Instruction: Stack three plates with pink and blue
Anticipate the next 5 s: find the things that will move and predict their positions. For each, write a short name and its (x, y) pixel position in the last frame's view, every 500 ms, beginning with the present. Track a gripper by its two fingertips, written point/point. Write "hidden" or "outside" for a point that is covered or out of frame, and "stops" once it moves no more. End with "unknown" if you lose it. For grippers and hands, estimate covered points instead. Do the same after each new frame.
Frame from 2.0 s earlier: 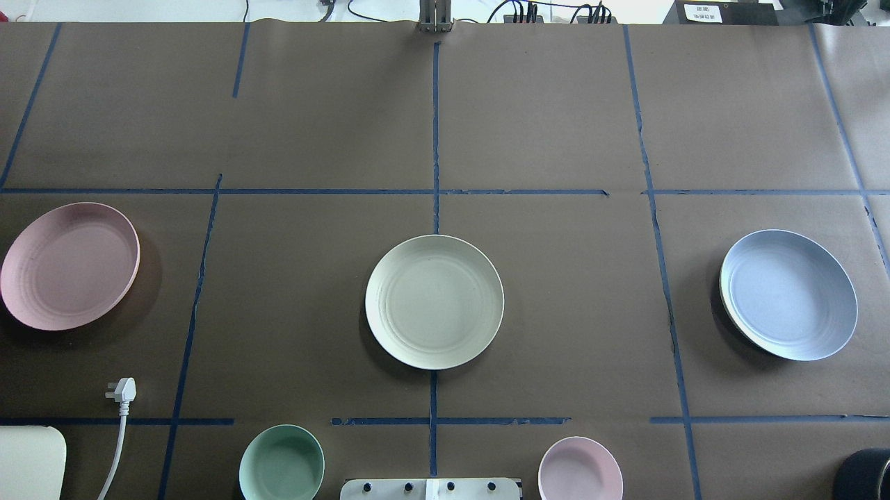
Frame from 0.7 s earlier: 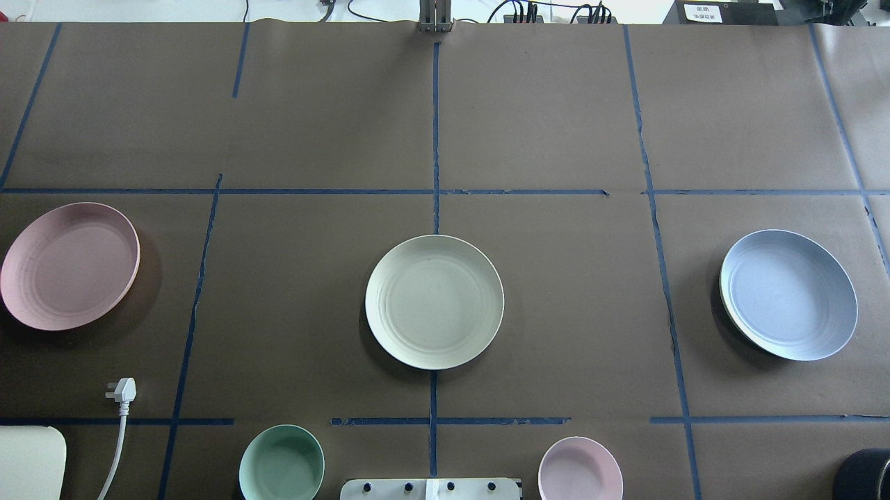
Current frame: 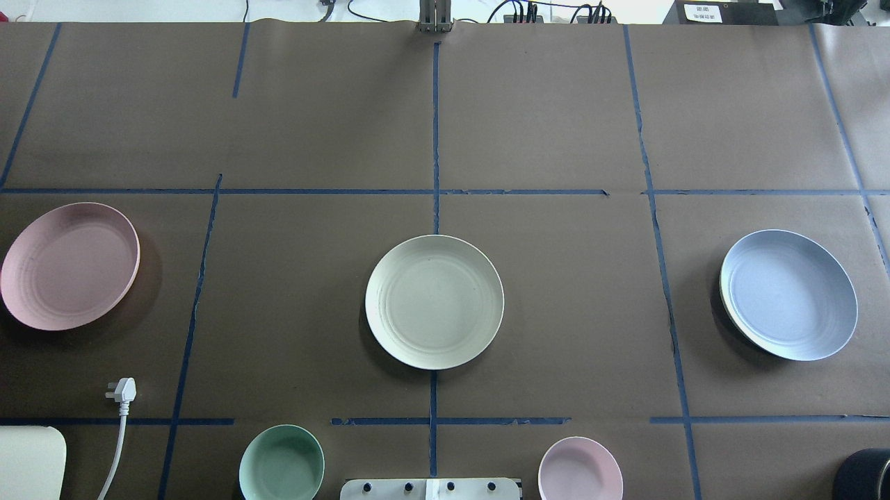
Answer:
pink plate: (70, 265) (70, 265) (70, 265) (76, 262) (118, 244) (266, 240) (357, 258) (413, 289) (434, 300) stops
robot's left gripper: outside outside outside/(12, 263) outside/(20, 266) (33, 244)/(36, 244) (184, 227)/(187, 227) (334, 292)/(337, 292) (354, 305)/(377, 303) (315, 262)/(362, 255) (233, 209)/(283, 202) (199, 206)/(249, 200)
robot's right gripper: outside outside outside outside outside outside outside outside (876, 237)/outside (839, 253)/(882, 252) (818, 267)/(861, 266)

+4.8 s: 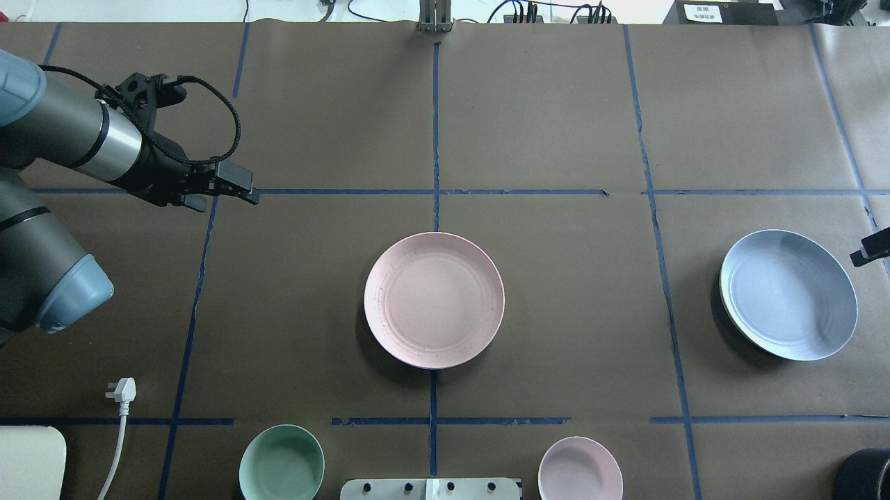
blue plate: (788, 294) (788, 294) (788, 294) (787, 294) (760, 281) (616, 251) (464, 246) (420, 276) (428, 287) (435, 299) (435, 299)
robot's left gripper: (204, 205)/(254, 199) (198, 206)/(249, 199) (199, 205)/(250, 198) (199, 205)/(249, 199) (199, 205)/(250, 198) (188, 197)/(239, 188) (177, 191)/(227, 180) (176, 191)/(227, 180) (177, 191)/(227, 181) (138, 192)/(189, 184) (9, 151)/(60, 161)
robot's right gripper: (826, 262)/(869, 261) (809, 270)/(851, 269) (794, 273)/(829, 274) (795, 280)/(817, 281) (799, 278)/(801, 278) (698, 238)/(700, 238) (508, 266)/(510, 267) (480, 292)/(482, 292) (480, 290)/(491, 294) (545, 251)/(588, 271) (702, 208)/(744, 219)

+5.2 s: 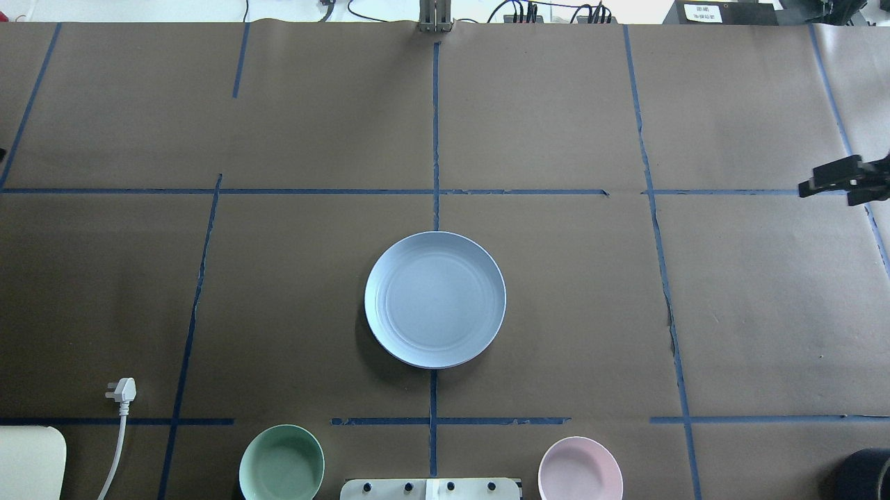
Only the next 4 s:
robot's right gripper: (778, 196)/(820, 204) outside outside outside outside stops

